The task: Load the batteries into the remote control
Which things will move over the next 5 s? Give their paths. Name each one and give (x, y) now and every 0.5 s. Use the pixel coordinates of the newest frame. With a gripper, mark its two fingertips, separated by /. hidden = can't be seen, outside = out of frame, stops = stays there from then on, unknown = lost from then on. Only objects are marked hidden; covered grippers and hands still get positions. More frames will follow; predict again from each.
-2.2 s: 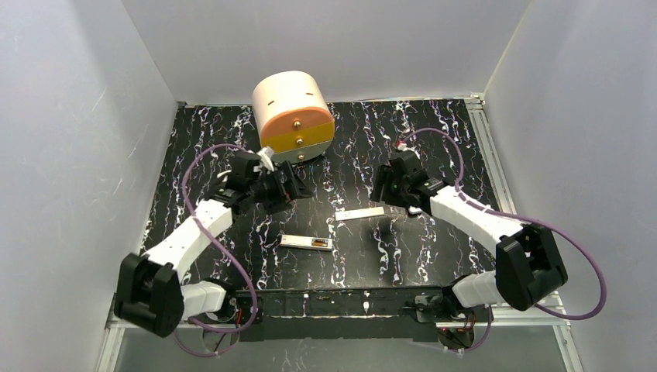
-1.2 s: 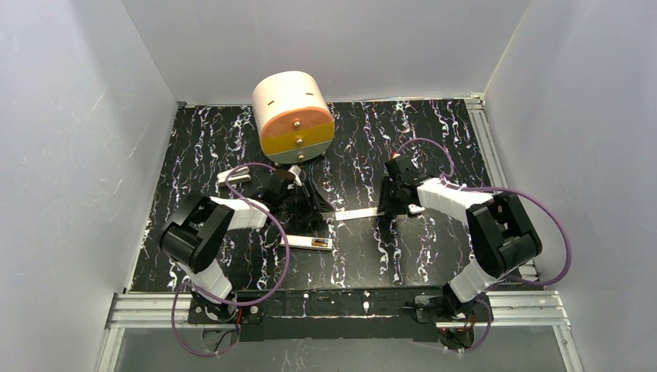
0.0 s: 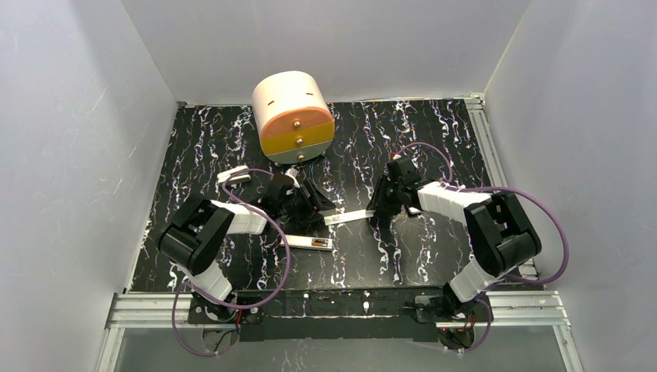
white remote battery cover: (348, 217) (343, 218) (337, 219) (337, 219) (338, 217) (338, 214) (336, 214) (335, 207) (334, 196) (332, 198) (329, 199)
robot's left gripper: (322, 215)/(333, 205) (316, 218)/(329, 207) (308, 220)/(323, 212) (311, 224)/(321, 218) (315, 219)/(320, 216) (317, 215)/(321, 213) (325, 216)/(328, 214) (324, 208)/(325, 208) (320, 193)/(321, 193) (317, 191)/(317, 190) (315, 191)/(317, 184)
robot's right gripper: (368, 209)/(376, 212) (367, 209)/(375, 212) (359, 215)/(363, 215) (359, 215)/(363, 215) (358, 214)/(362, 215) (357, 213)/(361, 214) (352, 217)/(356, 218) (349, 216)/(362, 220) (345, 195)/(351, 199) stops

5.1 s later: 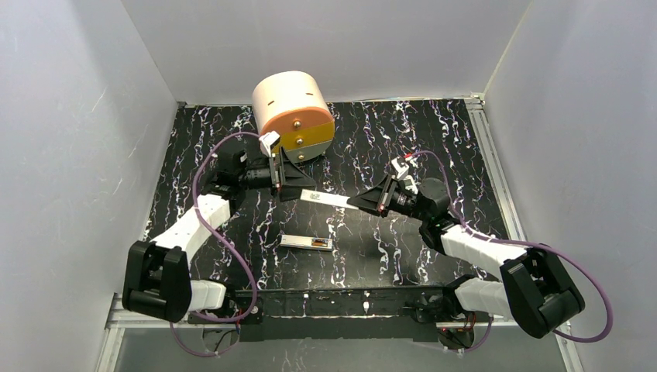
white remote battery cover: (328, 199) (318, 223) (307, 238) (306, 237) (307, 239) (307, 241) (307, 242) (308, 242) stops
robot's left gripper: (309, 193)/(316, 182) (265, 215)/(286, 205) (259, 236)/(280, 225) (266, 239)/(282, 230) (271, 240)/(283, 232) (274, 239)/(284, 233) (276, 240)/(284, 235) (282, 239)/(286, 236) stops
robot's right gripper: (348, 200)/(348, 200) (331, 225)/(331, 225) (318, 233)/(318, 233) (319, 233)/(319, 233) (323, 237)/(323, 237) (323, 239)/(323, 239) (324, 240)/(324, 240) (325, 241)/(325, 241) (328, 242)/(334, 244) (335, 242)/(343, 246) (340, 246)/(343, 247)

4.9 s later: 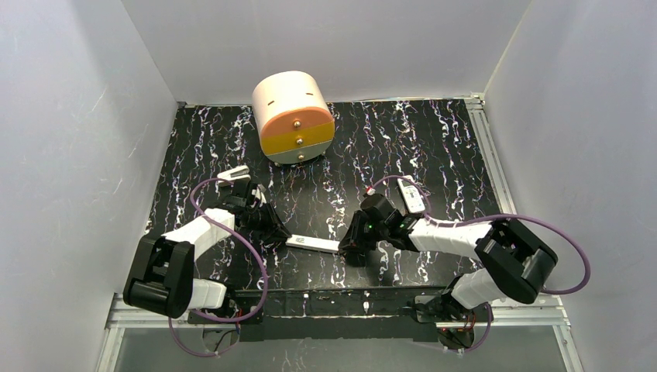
white remote battery cover: (312, 244) (312, 244) (312, 243) (313, 243) (313, 242) (313, 242) (313, 242) (313, 242) (313, 242) (317, 237) (328, 224)
slim white remote control body: (312, 245) (312, 245) (312, 244) (313, 244) (313, 243) (313, 243) (313, 243) (313, 243) (313, 243) (317, 238) (328, 225)
robot's left gripper: (286, 238)/(289, 236) (286, 238)/(289, 236) (287, 238)/(289, 236) (287, 238)/(290, 236) (286, 239)/(290, 237) (287, 240)/(290, 238) (288, 240)/(290, 238) (288, 240)/(290, 238) (275, 236)/(289, 227) (255, 234)/(280, 222) (230, 232)/(258, 217)
robot's right gripper: (340, 246)/(343, 247) (337, 245)/(339, 246) (329, 244)/(340, 246) (331, 244)/(337, 245) (333, 240)/(342, 242) (338, 239)/(341, 240) (338, 240)/(339, 241) (337, 241)/(338, 241) (333, 223)/(349, 222) (319, 240)/(335, 224) (314, 254)/(320, 238)

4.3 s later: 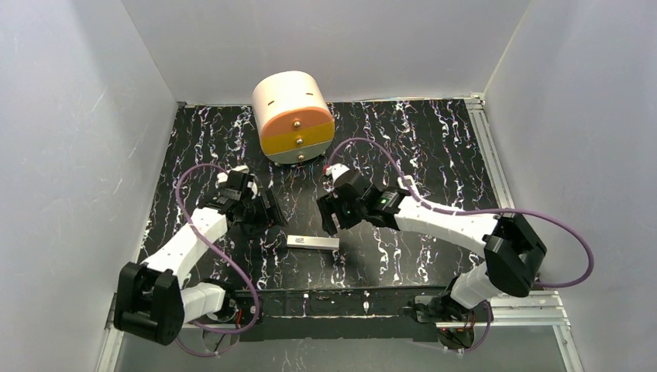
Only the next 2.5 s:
white remote battery cover: (313, 242) (324, 228) (336, 215) (346, 203) (351, 200) (351, 200)
slim white remote control body: (313, 243) (324, 229) (336, 216) (346, 204) (351, 201) (351, 201)
robot's left gripper: (266, 235)/(286, 224) (235, 231)/(263, 216) (228, 233)/(256, 217) (227, 228)/(256, 213) (229, 221)/(259, 208) (204, 212)/(235, 199)
robot's right gripper: (324, 228)/(343, 217) (310, 247)/(319, 228) (315, 246)/(319, 238) (346, 206)/(354, 204) (341, 203)/(362, 198) (406, 168)/(436, 172)

